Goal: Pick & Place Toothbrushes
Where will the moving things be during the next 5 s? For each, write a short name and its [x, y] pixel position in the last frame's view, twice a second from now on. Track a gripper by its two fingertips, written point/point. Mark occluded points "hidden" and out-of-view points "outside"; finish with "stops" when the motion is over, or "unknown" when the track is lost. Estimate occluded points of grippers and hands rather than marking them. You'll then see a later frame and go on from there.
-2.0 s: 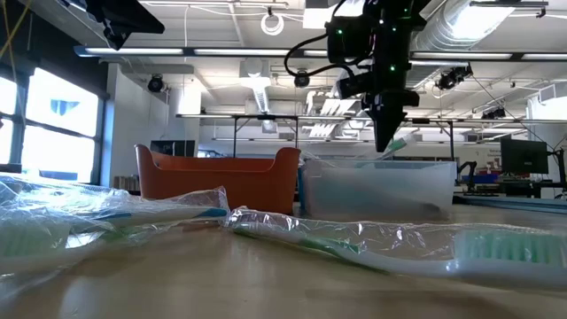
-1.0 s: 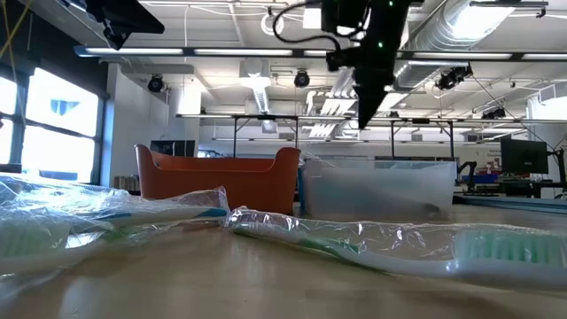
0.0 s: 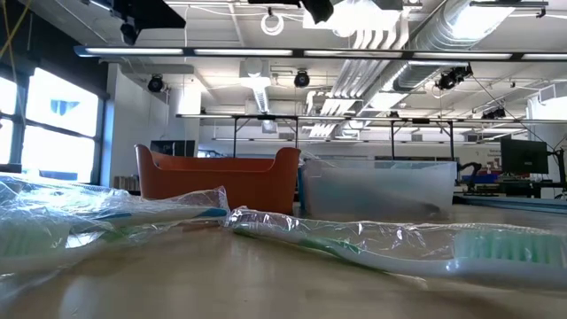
wrapped green toothbrush: [400, 249] [400, 249] [400, 249] [400, 249] [400, 249] [398, 235] [392, 230] stops
robot's left gripper: [186, 24]/[186, 24] [198, 53]/[198, 53] [198, 50]/[198, 50] [197, 47]/[197, 47] [192, 55]/[192, 55] [190, 57]/[190, 57] [184, 64]/[184, 64] [184, 64]/[184, 64] [178, 70]/[178, 70] [174, 75]/[174, 75] [174, 74]/[174, 74]
robot's right gripper: outside outside outside outside [305, 130]/[305, 130] [360, 236]/[360, 236] [383, 233]/[383, 233] [343, 149]/[343, 149] [329, 177]/[330, 177] [335, 191]/[341, 196] [352, 216]/[356, 215]

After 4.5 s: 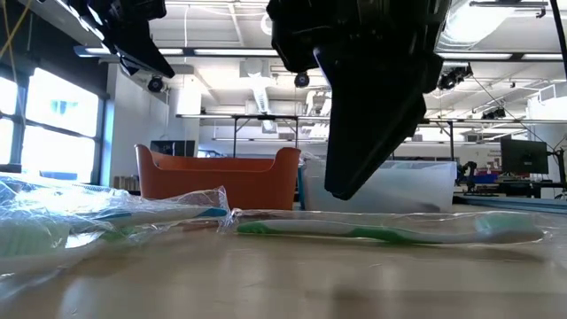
wrapped green toothbrush: [391, 230] [392, 231] [392, 232] [407, 194] [384, 80] [374, 64] [374, 87] [375, 121] [373, 155] [370, 173] [369, 181]
robot's left gripper: [174, 75]/[174, 75] [174, 74]/[174, 74] [174, 75]/[174, 75] [171, 78]/[171, 78] [167, 81]/[167, 81] [176, 74]/[176, 74] [189, 60]/[189, 60] [198, 52]/[198, 52] stops
robot's right gripper: [335, 191]/[341, 196] [352, 216]/[356, 215] [356, 258]/[358, 253] [371, 230]/[371, 230] [353, 76]/[354, 77] [341, 53]/[341, 54] [368, 95]/[368, 95] [370, 123]/[370, 123] [372, 163]/[372, 163] [365, 172]/[363, 172] [374, 163]/[371, 163]

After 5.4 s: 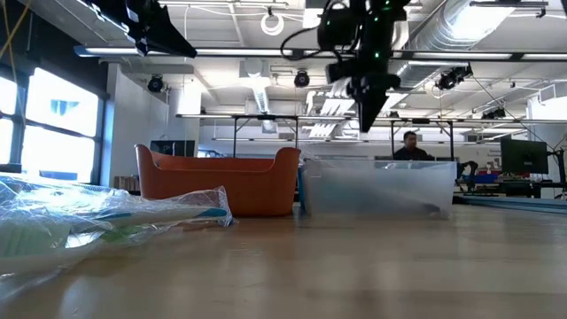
robot's left gripper: [197, 54]/[197, 54] [197, 54]/[197, 54] [194, 47]/[194, 47] [179, 27]/[179, 27] [176, 33]/[176, 33] [192, 36]/[192, 36] [164, 34]/[164, 34] [110, 107]/[110, 106] [129, 124]/[140, 111] [125, 193]/[141, 186] [110, 215]/[126, 211]
robot's right gripper: [367, 131]/[366, 131] [318, 69]/[319, 73] [291, 34]/[292, 36] outside outside outside outside [341, 4]/[341, 4] [342, 6]/[342, 6] [342, 11]/[342, 11] [343, 11]/[343, 11]

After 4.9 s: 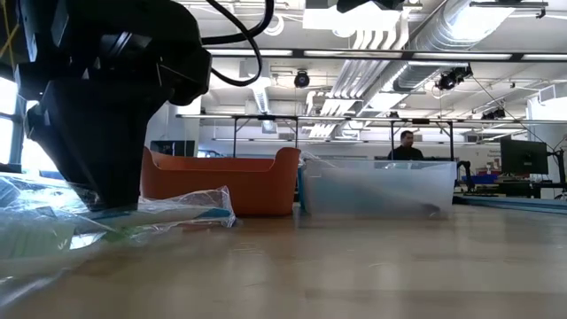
wrapped blue toothbrush: [109, 202] [119, 206] [129, 121] [177, 43] [232, 82] [243, 112] [250, 129] hidden hidden hidden hidden
robot's left gripper: [112, 214]/[129, 210] [111, 214]/[115, 213] [136, 133]/[138, 131] [188, 46]/[189, 44] [228, 80]/[229, 80] [255, 101]/[255, 101] [247, 132]/[247, 132] [242, 141]/[242, 141] [240, 141]/[244, 140] [240, 116]/[241, 114] [231, 85]/[231, 85]
robot's right gripper: [343, 11]/[343, 11] [343, 11]/[343, 11] [347, 14]/[347, 14] [357, 15]/[357, 15] [335, 20]/[335, 20] [329, 34]/[329, 34] [328, 42]/[328, 42] [328, 42]/[328, 42] [328, 42]/[328, 42] [329, 38]/[329, 38] [336, 8]/[336, 8]

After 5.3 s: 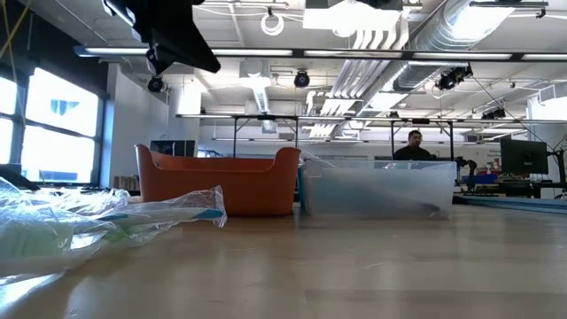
wrapped blue toothbrush: [106, 219] [106, 219] [106, 219] [106, 219] [106, 219] [106, 219] [103, 219] [91, 209] [128, 75] [176, 60] [224, 82]
robot's left gripper: [220, 69]/[220, 69] [190, 42]/[190, 42] [163, 66]/[163, 66] [119, 68]/[119, 68] [95, 99]/[92, 89] [64, 186]/[53, 178] [48, 243]/[35, 248] [22, 241]/[18, 243] [131, 83]/[131, 81] [224, 34]/[225, 32] [242, 84]/[243, 84]

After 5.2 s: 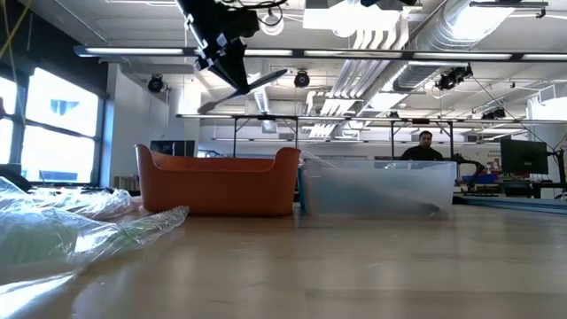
wrapped blue toothbrush: [243, 91] [249, 117] [254, 144] hidden hidden hidden hidden hidden hidden hidden hidden
robot's left gripper: [245, 92]/[245, 92] [252, 110]/[253, 110] [252, 152]/[253, 152] [245, 157]/[246, 157] [243, 156]/[250, 157] [235, 133]/[237, 133] [218, 67]/[218, 66] [188, 33]/[188, 33] outside [183, 50]/[182, 49] [209, 99]/[208, 99]
robot's right gripper: [367, 5]/[367, 5] [361, 15]/[361, 15] [361, 16]/[361, 16] [361, 16]/[361, 16] [361, 16]/[361, 16] [364, 15]/[364, 15] [363, 13]/[363, 13] [360, 2]/[360, 2] outside outside outside

